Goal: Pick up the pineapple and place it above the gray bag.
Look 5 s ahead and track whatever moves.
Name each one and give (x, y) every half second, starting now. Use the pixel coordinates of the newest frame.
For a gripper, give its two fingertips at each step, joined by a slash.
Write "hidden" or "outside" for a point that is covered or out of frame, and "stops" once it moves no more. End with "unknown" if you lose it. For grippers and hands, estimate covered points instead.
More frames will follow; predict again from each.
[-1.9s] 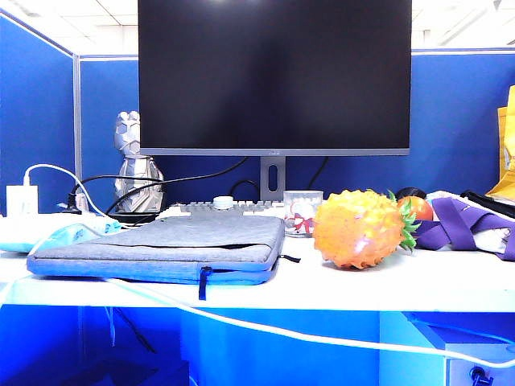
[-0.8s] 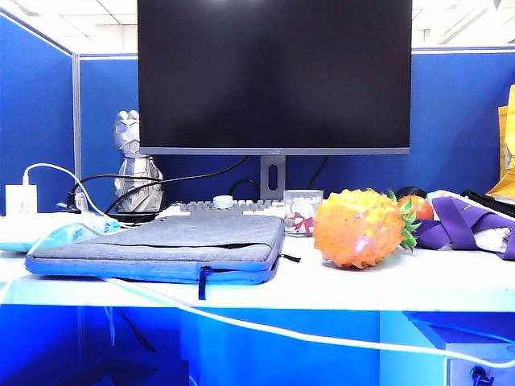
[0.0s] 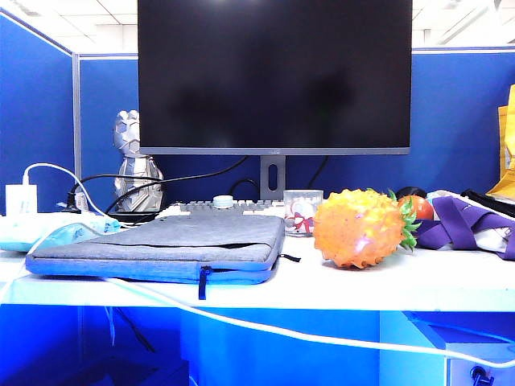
pineapple: (365, 228) (365, 228) (365, 228) (365, 228) (365, 228) (365, 228) (362, 226) (349, 216) (321, 136) (255, 117) (207, 128)
robot's left gripper: outside outside outside outside outside outside outside outside outside outside (3, 13)/outside
robot's right gripper: outside/(449, 0) (432, 69)/(478, 79) (368, 123)/(408, 151) (382, 169)/(429, 195) (378, 188)/(426, 215) (366, 200)/(412, 229) (380, 220)/(398, 231) (364, 200)/(377, 210) (346, 110)/(357, 120) (251, 72)/(264, 77) (208, 118)/(220, 120)

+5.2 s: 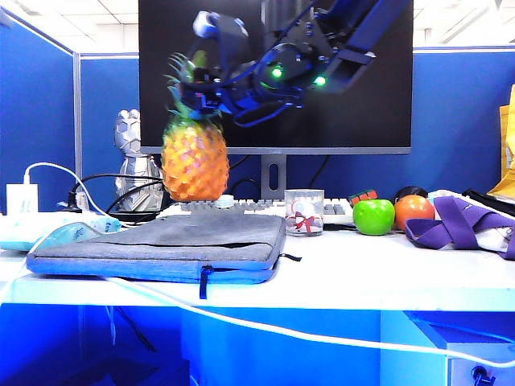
pineapple: (194, 135) (198, 169) (199, 174) (200, 174) (203, 175) stops
robot's left gripper: (13, 28)/outside (21, 34)/(74, 3) (23, 30)/(75, 0) (23, 31)/(75, 0) (26, 30)/outside (28, 33)/outside (28, 33)/outside (34, 30)/outside (40, 17)/outside outside outside
robot's right gripper: (188, 100)/(202, 101) (181, 139)/(194, 138) (190, 140)/(203, 139) (187, 140)/(206, 139) (175, 141)/(217, 140) (184, 145)/(224, 148) (204, 131)/(242, 134) (195, 117)/(232, 126) (203, 72)/(238, 93) outside outside

